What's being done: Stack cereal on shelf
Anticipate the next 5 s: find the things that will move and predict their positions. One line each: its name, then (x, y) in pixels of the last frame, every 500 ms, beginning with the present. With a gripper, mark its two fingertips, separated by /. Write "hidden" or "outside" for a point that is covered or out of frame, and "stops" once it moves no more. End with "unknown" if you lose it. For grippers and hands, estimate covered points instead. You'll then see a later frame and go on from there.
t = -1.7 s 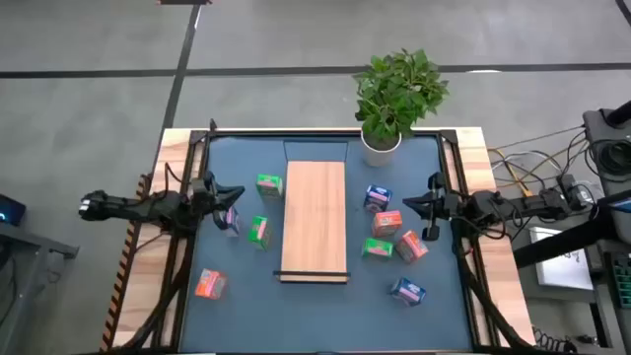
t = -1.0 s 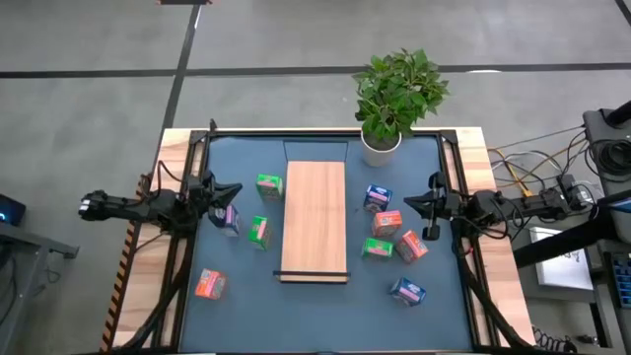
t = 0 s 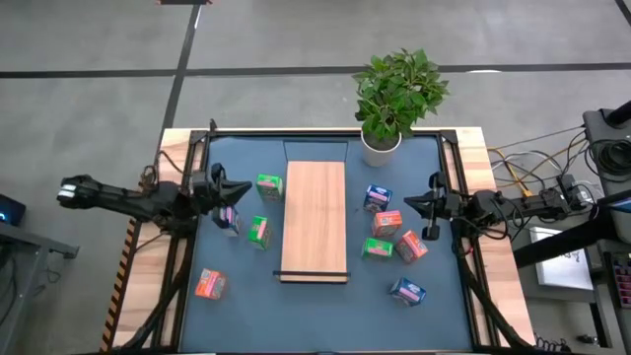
green cereal box: (269, 186) (269, 186) (269, 186) (269, 186) hidden hidden (312, 182) (318, 182) (319, 181) (322, 179) (324, 177)
robot's left gripper: (255, 186)/(255, 186) (261, 189)/(263, 195) (265, 173)/(265, 190) (269, 174)/(268, 188) (271, 178)/(269, 189) (280, 169)/(279, 178) (314, 174)/(311, 182) (319, 172)/(314, 182) (321, 168)/(315, 180) (305, 185)/(305, 186) (315, 167)/(315, 167)

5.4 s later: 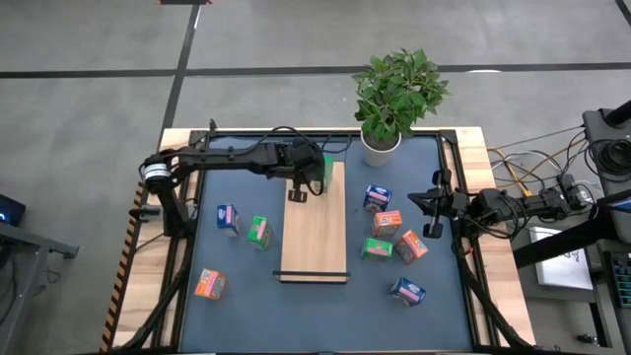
green cereal box: (324, 173) (327, 174) (331, 173) (334, 172) stops
robot's left gripper: (312, 176)/(312, 176) (319, 178)/(319, 178) (323, 177)/(323, 177) (326, 174)/(326, 174) (327, 175)/(327, 175) (328, 172)/(328, 172) (329, 168)/(329, 168) (321, 168)/(321, 168) (266, 207)/(267, 208) (220, 209)/(232, 214) (219, 209)/(234, 215)

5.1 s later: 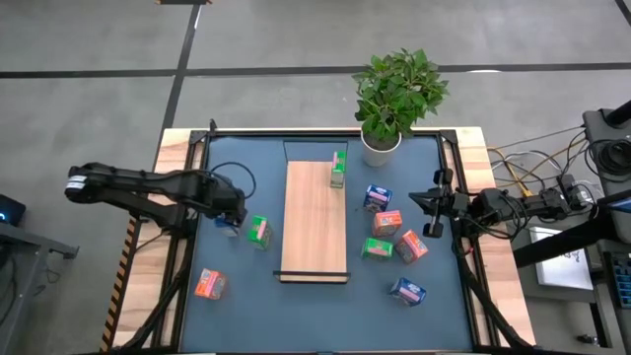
blue cereal box: (228, 220) (228, 220) (228, 220) (246, 207) hidden hidden hidden hidden hidden (328, 200) (329, 200)
robot's left gripper: (217, 209)/(231, 216) (217, 209)/(232, 216) (219, 214)/(231, 220) (231, 204)/(239, 210) (286, 184)/(289, 195) (323, 211)/(317, 220) (326, 198)/(320, 209) (326, 195)/(319, 208) (311, 210)/(308, 217) (308, 194)/(308, 196) (304, 201)/(304, 201)

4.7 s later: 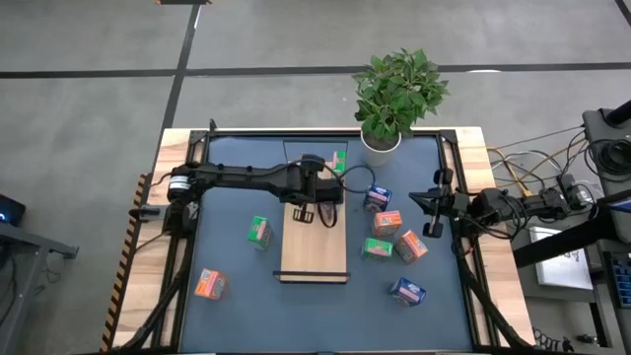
robot's left gripper: (313, 186)/(313, 187) (314, 200)/(314, 200) (320, 197)/(320, 197) (324, 196)/(324, 197) (322, 201)/(322, 201) (325, 199)/(325, 199) (328, 197)/(328, 197) (327, 199)/(327, 199) (327, 199)/(327, 199) (320, 193)/(320, 193) (303, 192)/(303, 193)

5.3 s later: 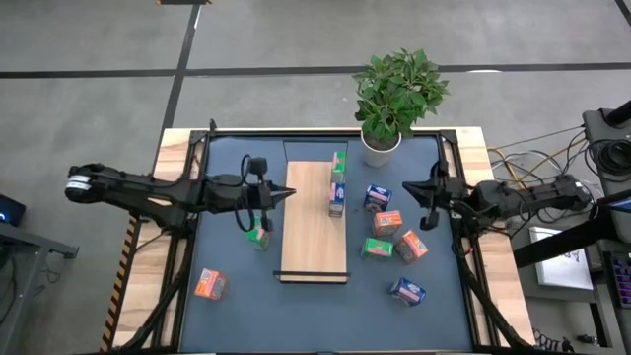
blue cereal box: (377, 199) (377, 199) (377, 199) hidden hidden (377, 199) (376, 200) (373, 201) (370, 203) (353, 216) (326, 233)
robot's left gripper: (293, 190)/(293, 190) (271, 184)/(271, 184) stops
robot's right gripper: (394, 186)/(394, 186) (391, 198)/(391, 198) (370, 211)/(370, 211) (364, 203)/(367, 198) (369, 203)/(377, 187) (375, 200)/(383, 185) (372, 200)/(377, 190) (372, 198)/(376, 191) (371, 191)/(376, 185) (370, 211)/(373, 207) (327, 225)/(329, 220)

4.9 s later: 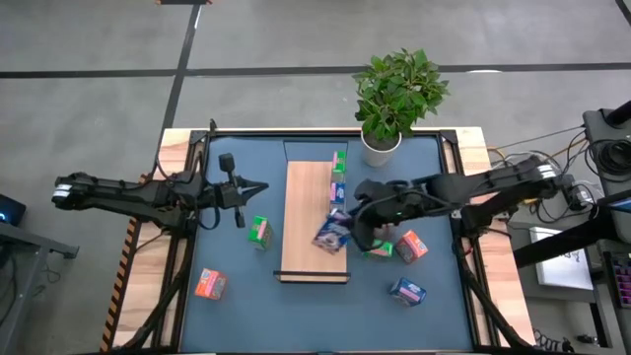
blue cereal box: (334, 232) (312, 224) hidden hidden (304, 208) (305, 208) (309, 205) stops
robot's left gripper: (269, 185)/(269, 185) (268, 185)/(268, 185) (268, 185)/(268, 185) (269, 185)/(269, 185) (280, 203)/(280, 203) (296, 202)/(296, 202) (303, 195)/(303, 195) (300, 197)/(300, 197) (293, 203)/(293, 203) (299, 208)/(299, 208) (301, 201)/(301, 201)
robot's right gripper: (337, 223)/(339, 218) (307, 223)/(309, 217) (299, 214)/(301, 207) (297, 212)/(301, 199) (314, 207)/(315, 199) (328, 210)/(329, 210) (337, 210)/(337, 210) (342, 219)/(342, 219) stops

